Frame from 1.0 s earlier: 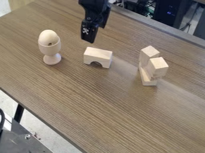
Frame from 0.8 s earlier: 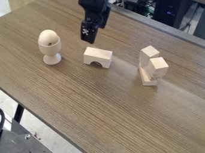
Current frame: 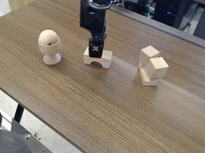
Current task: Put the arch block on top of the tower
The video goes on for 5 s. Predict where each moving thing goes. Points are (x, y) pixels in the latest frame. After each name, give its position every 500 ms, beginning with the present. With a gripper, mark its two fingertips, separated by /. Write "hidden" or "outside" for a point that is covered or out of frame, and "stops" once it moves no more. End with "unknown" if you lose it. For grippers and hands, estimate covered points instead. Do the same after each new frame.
wooden arch block: (98, 57) (98, 57) (98, 58) (115, 32) (138, 25) (150, 33) (159, 44) (162, 47) (161, 49) (160, 49) (159, 50)
black robot gripper: (95, 57)/(100, 40) (97, 64)/(101, 48) (97, 65)/(99, 55) (112, 38)/(117, 29) (132, 30)/(143, 23) (143, 39)/(156, 32) (151, 50)/(167, 42) (154, 52)/(171, 45) (153, 54)/(170, 47) (152, 54)/(169, 47) (147, 54)/(168, 46)

